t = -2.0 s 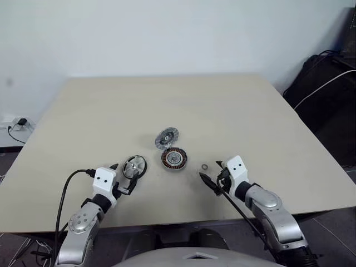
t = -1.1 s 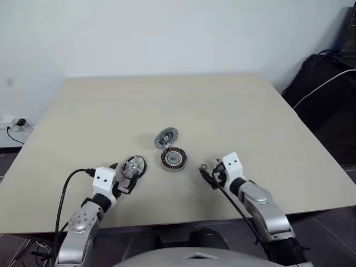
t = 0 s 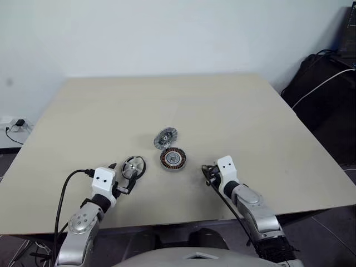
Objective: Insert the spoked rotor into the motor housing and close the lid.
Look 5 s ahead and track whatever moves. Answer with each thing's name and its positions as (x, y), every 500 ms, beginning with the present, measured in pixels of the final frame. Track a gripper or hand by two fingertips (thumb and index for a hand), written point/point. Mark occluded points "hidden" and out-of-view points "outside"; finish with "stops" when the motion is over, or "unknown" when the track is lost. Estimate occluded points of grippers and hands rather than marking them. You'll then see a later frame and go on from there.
small metal ring: (204, 167) (190, 151) (175, 156) (173, 158) (173, 158) (173, 158) (173, 158) (173, 158) (173, 158) hidden hidden
spoked rotor: (134, 167) (134, 167) (134, 167) (134, 167) (135, 167) (135, 167) (139, 166) (139, 166) (141, 164) (161, 158) (177, 150)
left gripper: (116, 163)/(137, 171) (117, 161)/(138, 169) (115, 163)/(136, 170) (115, 163)/(136, 170) (118, 163)/(134, 167) (123, 165)/(132, 163) (138, 164)/(142, 160) (137, 165)/(140, 161) (140, 170)/(141, 167) (158, 165)/(160, 162) (174, 157)/(175, 154)
right gripper: (202, 168)/(205, 165) (188, 153)/(192, 150) (173, 158)/(176, 155) (171, 159)/(174, 156) (173, 156)/(176, 153) (176, 150)/(179, 147) (180, 147)/(182, 145) (182, 149)/(185, 147) (181, 149)/(183, 147) (192, 150)/(194, 148) (200, 151)/(202, 149)

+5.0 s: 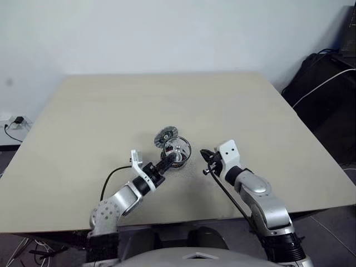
spoked rotor: (177, 150) (179, 151) (174, 156) (174, 156) (173, 157) (172, 157) (172, 157) (172, 157) (172, 157) (173, 156) (182, 164)
motor housing with copper coils: (174, 159) (174, 159) (174, 159) (174, 159) (174, 159) (174, 159) (174, 159) (174, 159) (174, 159) (174, 158) (182, 165)
round gray motor lid: (166, 138) (166, 138) (166, 137) (166, 137) (166, 137) (166, 137) (167, 136) (167, 136) (167, 136) (170, 139) (185, 144)
left gripper: (174, 157)/(175, 154) (176, 158)/(177, 154) (174, 156)/(176, 152) (164, 158)/(166, 156) (154, 161)/(156, 159) (146, 162)/(149, 162) (147, 163)/(149, 163) (147, 164)/(150, 164) stops
right gripper: (200, 151)/(202, 149) (201, 152)/(203, 151) (200, 151)/(201, 150) (191, 152)/(193, 150) (181, 152)/(184, 150) (174, 153)/(176, 151) (173, 168)/(179, 160) (173, 177)/(180, 157) (175, 176)/(180, 155) (178, 173)/(182, 149) (181, 177)/(191, 156)

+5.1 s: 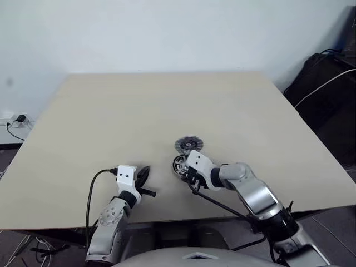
spoked rotor: (185, 166) (186, 168) (186, 169) (188, 169) (189, 168) (187, 169) (181, 169) (179, 168) stops
motor housing with copper coils: (185, 167) (186, 170) (186, 171) (188, 171) (189, 170) (187, 170) (181, 172) (179, 170) stops
round gray motor lid: (189, 145) (195, 147) (194, 148) (196, 149) (202, 151) (204, 154) (203, 159) (197, 158) (197, 161) hidden hidden
right gripper: (182, 179)/(193, 159) (181, 178)/(193, 160) (188, 181)/(193, 161) (195, 187)/(200, 164) (199, 186)/(202, 159) (193, 185)/(198, 159) (176, 183)/(186, 161) (164, 175)/(176, 158) (144, 155)/(154, 147) (143, 137)/(151, 130) (144, 146)/(152, 137)
human hand: outside outside outside outside outside outside outside outside (273, 206)/(276, 196) (189, 172)/(193, 160) (190, 157)/(188, 146)

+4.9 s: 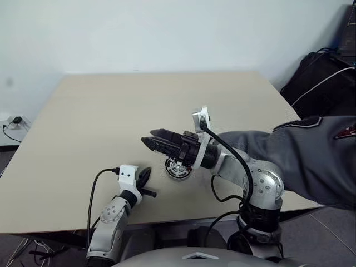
spoked rotor: (179, 166) (179, 166) (180, 166) (180, 166) (180, 166) (187, 169) (186, 170) (181, 170) stops
motor housing with copper coils: (179, 168) (179, 167) (180, 167) (180, 167) (180, 167) (186, 170) (186, 172) (181, 171) stops
round gray motor lid: hidden (184, 144) (186, 144) (186, 144) (186, 144) (204, 152) (207, 159) (204, 159) (199, 160) (197, 161) (191, 163)
right gripper: (141, 139)/(150, 132) (157, 176)/(164, 159) (181, 187)/(184, 164) (189, 186)/(190, 165) (190, 181)/(189, 157) (191, 185)/(194, 159) (183, 184)/(195, 162) (172, 176)/(180, 159) (142, 153)/(151, 147) (210, 125)/(225, 117) (206, 148)/(218, 140)

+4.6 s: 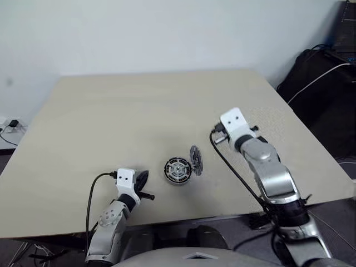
round gray motor lid: (196, 161) (190, 164) (183, 167) (180, 169) stops
left gripper: (146, 170)/(149, 171) (146, 171)/(149, 171) (146, 171)/(149, 171) (146, 170)/(148, 171) (146, 168)/(148, 168) (148, 167)/(150, 168) (157, 170)/(159, 171) stops
right gripper: (221, 138)/(236, 128) (203, 150)/(213, 143) (184, 163)/(190, 158) (175, 169)/(180, 163) (174, 172)/(181, 158) (173, 174)/(182, 154) (175, 176)/(183, 157) stops

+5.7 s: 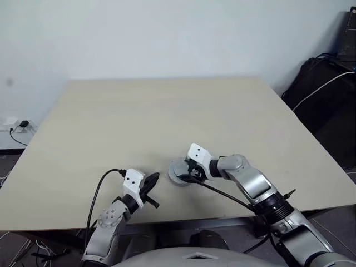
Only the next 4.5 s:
left gripper: (157, 172)/(160, 173) (160, 167)/(163, 168) (174, 162)/(176, 163) (179, 162)/(181, 164) (179, 162)/(181, 164) (180, 162)/(182, 164) (179, 162)/(181, 164) (178, 161)/(180, 163) (177, 161)/(180, 162) (164, 166)/(166, 165)
right gripper: (177, 177)/(185, 160) (178, 177)/(185, 160) (177, 177)/(184, 160) (177, 177)/(186, 161) (196, 189)/(207, 173) (187, 161)/(201, 161) (186, 165)/(197, 169) (186, 169)/(192, 176) (185, 176)/(190, 181) (186, 176)/(190, 181)

